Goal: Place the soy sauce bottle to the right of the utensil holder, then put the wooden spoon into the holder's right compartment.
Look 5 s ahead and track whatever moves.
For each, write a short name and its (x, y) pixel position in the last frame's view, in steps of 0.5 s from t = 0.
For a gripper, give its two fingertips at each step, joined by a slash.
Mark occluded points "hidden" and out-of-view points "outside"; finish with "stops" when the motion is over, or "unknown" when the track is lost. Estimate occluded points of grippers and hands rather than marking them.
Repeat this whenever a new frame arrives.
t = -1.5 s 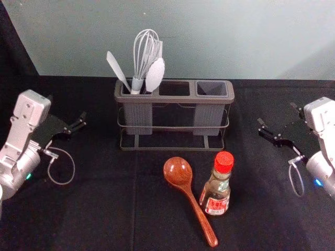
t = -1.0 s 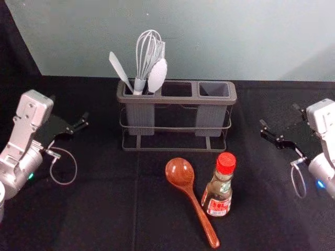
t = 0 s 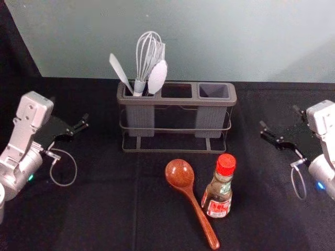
soy sauce bottle with red cap: (216, 186) (216, 186) (216, 186) (216, 186) (216, 186) (216, 186) (216, 186) (216, 186) (219, 184) (225, 180) (232, 176)
robot's right gripper: (262, 128)/(292, 112) (262, 128)/(292, 112) (265, 138)/(296, 121) (263, 151)/(295, 132) (261, 169)/(291, 145) (248, 183)/(276, 156) (222, 184)/(249, 157) (210, 177)/(236, 151) (204, 175)/(229, 150) (206, 171)/(223, 154) (218, 163)/(228, 153)

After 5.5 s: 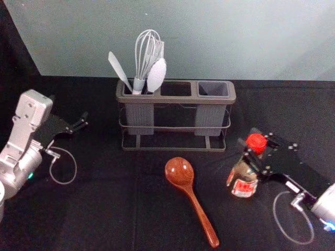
soy sauce bottle with red cap: (247, 167) (264, 148) (263, 134) (257, 123) (249, 118) (245, 120) stops
robot's right gripper: (241, 148)/(251, 139) (260, 127)/(271, 120) (260, 113)/(270, 107) (254, 102)/(265, 97) (246, 96)/(256, 91) (245, 98)/(255, 93) (244, 95)/(263, 86) (249, 95)/(279, 80) (221, 123)/(253, 103) (196, 148)/(228, 130) (179, 164)/(210, 145)

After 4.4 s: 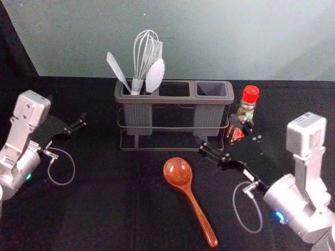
robot's right gripper: (200, 144)/(232, 125) (181, 163)/(213, 144) (179, 164)/(210, 144) (179, 163)/(210, 144) (175, 173)/(205, 153) (169, 186)/(197, 165) (168, 190)/(196, 171) (166, 189)/(193, 171) (164, 188)/(190, 170) (164, 186)/(188, 170) (166, 185)/(189, 169)

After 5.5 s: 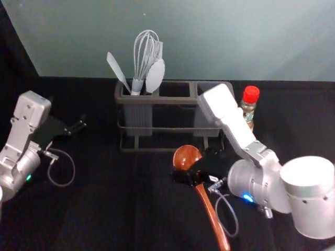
wooden spoon: (200, 190) (213, 180) (233, 158) (249, 141) (249, 141) (250, 139) (244, 123) (234, 96) (224, 67) (213, 38) (211, 47)
robot's right gripper: (174, 175)/(198, 158) (186, 164)/(213, 144) (209, 140)/(239, 120) (226, 124)/(261, 102) (226, 125)/(262, 102) (226, 125)/(262, 102) (222, 114)/(257, 91) (213, 70)/(246, 48) (198, 32)/(230, 7) (188, 16)/outside (192, 34)/(222, 15)

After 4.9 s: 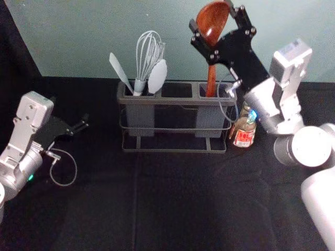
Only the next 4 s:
wooden spoon: (211, 43) (211, 63) (211, 75) (210, 84) (222, 84) stops
robot's right gripper: (191, 29)/(222, 9) (192, 49)/(222, 32) (194, 61)/(223, 45) (194, 63)/(226, 45) (202, 53)/(238, 34) (260, 29)/(304, 8) (291, 55)/(333, 37) (284, 97)/(318, 82) (275, 111)/(307, 98)

